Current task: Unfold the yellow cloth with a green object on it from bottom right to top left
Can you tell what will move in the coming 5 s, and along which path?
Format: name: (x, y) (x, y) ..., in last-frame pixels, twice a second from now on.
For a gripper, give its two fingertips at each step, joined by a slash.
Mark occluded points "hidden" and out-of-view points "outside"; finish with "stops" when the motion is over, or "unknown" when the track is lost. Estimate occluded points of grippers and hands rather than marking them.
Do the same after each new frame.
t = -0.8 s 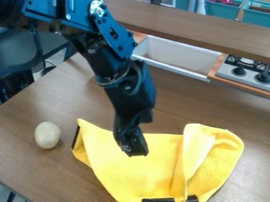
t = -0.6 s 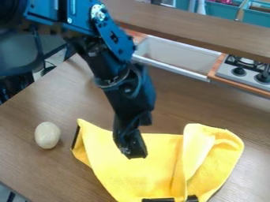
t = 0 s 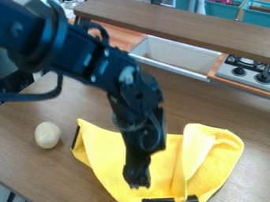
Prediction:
yellow cloth: (160, 164) (160, 164) (160, 164) (160, 164) (161, 164) (161, 164) (160, 161) (160, 157) (157, 145) (155, 139) (154, 137)
black robot gripper: (133, 187)/(143, 186) outside outside outside outside outside outside (157, 135)/(157, 129) (152, 103)/(151, 100) (149, 85)/(148, 83) (148, 80)/(146, 78)

